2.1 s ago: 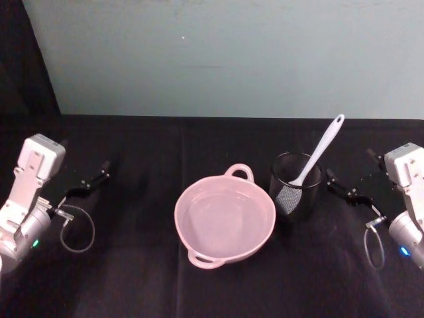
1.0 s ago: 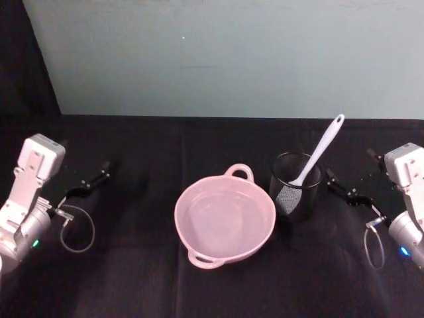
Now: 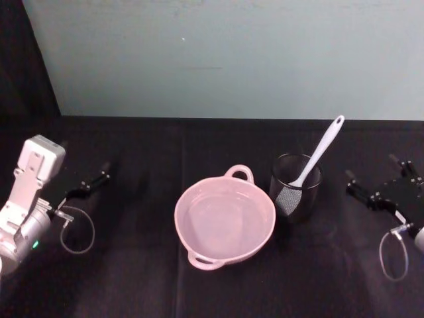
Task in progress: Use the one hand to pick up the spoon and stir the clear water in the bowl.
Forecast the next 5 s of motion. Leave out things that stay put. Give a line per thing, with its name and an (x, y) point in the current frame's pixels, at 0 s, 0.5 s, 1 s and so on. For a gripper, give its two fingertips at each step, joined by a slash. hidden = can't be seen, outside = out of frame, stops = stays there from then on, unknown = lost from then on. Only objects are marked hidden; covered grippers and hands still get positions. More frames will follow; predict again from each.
white silicone spatula: (310, 166) (310, 166) (310, 166) (310, 166) (310, 166) (311, 165) (311, 136) (312, 117) (313, 112) (299, 121) (265, 143)
robot's right gripper: (349, 174)/(390, 159) (331, 155)/(362, 153) (315, 131)/(335, 139) (311, 128)/(328, 135) (315, 128)/(325, 132) (324, 132)/(327, 132) (319, 102)/(324, 101) (314, 81)/(319, 79) (314, 79)/(318, 76) (313, 80)/(318, 77) (274, 84)/(278, 80)

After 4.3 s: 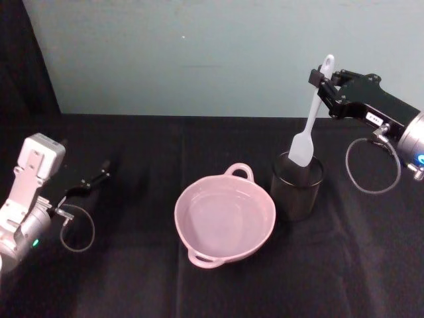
white silicone spatula: (313, 113) (279, 135) (245, 157) (220, 174) (229, 170) (238, 166) (234, 168) (222, 174) (209, 179) (212, 182) (219, 185)
robot's right gripper: (314, 79)/(318, 77) (306, 78)/(311, 75) (230, 112)/(234, 108) (208, 152)/(212, 148) (204, 151)/(208, 147) (227, 138)/(231, 135) (245, 140)/(249, 137) (212, 162)/(216, 158) (198, 156)/(202, 152) (233, 140)/(238, 137) (242, 147)/(246, 143)

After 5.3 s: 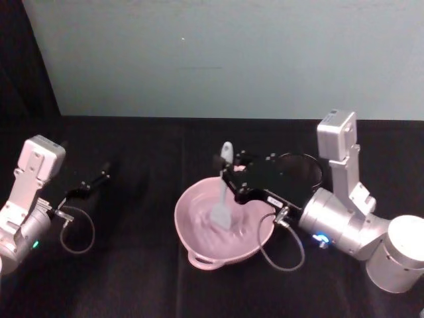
white silicone spatula: (223, 187) (228, 176) (237, 167) (234, 175) (212, 184) (228, 171) (246, 169) (231, 177) (210, 183) (234, 171) (238, 178)
robot's right gripper: (217, 160)/(221, 156) (204, 152)/(208, 149) (237, 138)/(242, 136) (240, 147)/(245, 144) (203, 160)/(207, 156) (223, 142)/(228, 139) (250, 139)/(255, 136) (217, 162)/(221, 158) (202, 156)/(207, 153) (234, 140)/(239, 137) (244, 148)/(249, 145)

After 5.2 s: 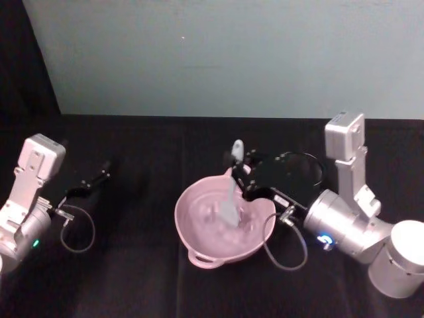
white silicone spatula: (233, 184) (222, 180) (234, 170) (252, 173) (213, 191) (206, 181) (242, 166) (230, 178) (218, 182) (244, 146) (279, 126)
robot's right gripper: (227, 159)/(231, 155) (200, 162)/(204, 158) (233, 143)/(238, 140) (249, 147)/(254, 144) (205, 167)/(209, 163) (200, 154)/(204, 150) (240, 138)/(244, 135) (233, 151)/(237, 147) (203, 162)/(207, 158) (238, 112)/(243, 109) (304, 69)/(309, 67)

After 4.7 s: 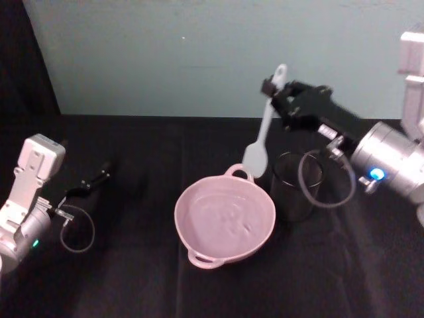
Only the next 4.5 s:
white silicone spatula: (266, 123) (288, 129) (306, 140) (302, 163) (308, 167) stops
robot's right gripper: (269, 86)/(274, 83) (318, 72)/(323, 70) (307, 109)/(311, 108) (308, 129)/(311, 129) (313, 137)/(325, 136) (318, 141)/(343, 139) (343, 157)/(379, 148) (342, 166)/(380, 153) (338, 168)/(375, 156) (338, 169)/(375, 156)

